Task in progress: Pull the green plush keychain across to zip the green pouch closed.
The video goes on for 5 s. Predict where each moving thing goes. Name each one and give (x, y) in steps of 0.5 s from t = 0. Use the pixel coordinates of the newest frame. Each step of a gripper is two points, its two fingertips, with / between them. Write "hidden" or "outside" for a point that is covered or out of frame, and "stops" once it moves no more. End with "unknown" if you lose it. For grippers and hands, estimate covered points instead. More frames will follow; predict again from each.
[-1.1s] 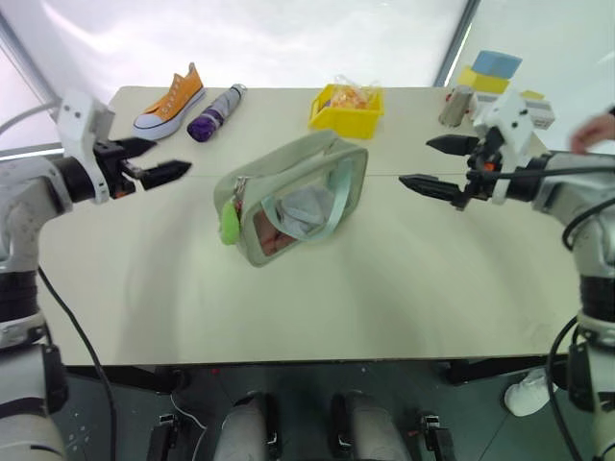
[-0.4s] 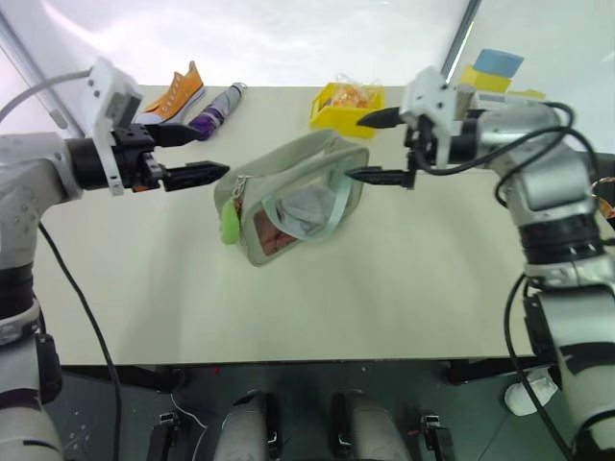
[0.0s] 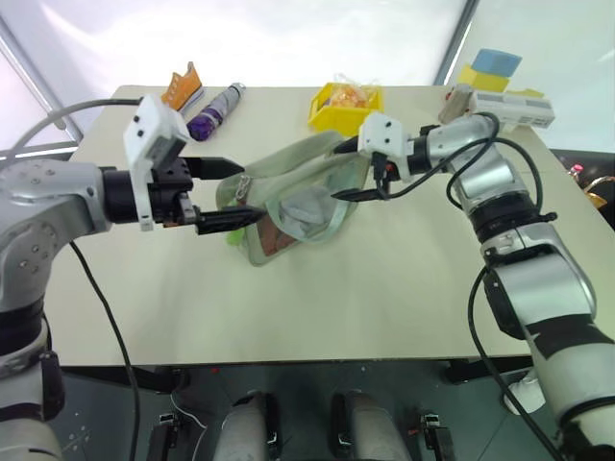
green pouch: (294, 195) (318, 187) (309, 196) (316, 194) (314, 195) (307, 194) stops
green plush keychain: (233, 219) (241, 199) (227, 191) (232, 186) (232, 187) (265, 127) (282, 143) (280, 149) stops
left gripper: (245, 170)/(268, 212) (209, 152)/(237, 191) (214, 151)/(242, 190) (193, 175)/(221, 206) (219, 181)/(239, 204) (263, 126)/(268, 131) (268, 152)/(275, 158) (249, 168)/(259, 175) (242, 183)/(247, 188) (244, 185)/(249, 190) (246, 188)/(251, 192)
right gripper: (332, 151)/(331, 195) (364, 162)/(357, 176) (352, 186)/(344, 202) (381, 176)/(375, 200) (375, 183)/(370, 192) (366, 181)/(362, 190) (364, 179)/(359, 189) (362, 176)/(357, 187) (356, 172)/(350, 184) (327, 162)/(322, 175) (299, 152)/(294, 166)

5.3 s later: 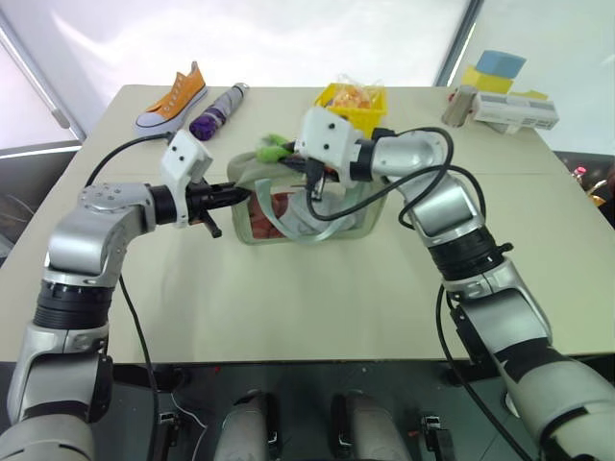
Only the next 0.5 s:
green plush keychain: (275, 149) (377, 123)
right gripper: (282, 146)/(278, 160) (383, 121)/(380, 128)

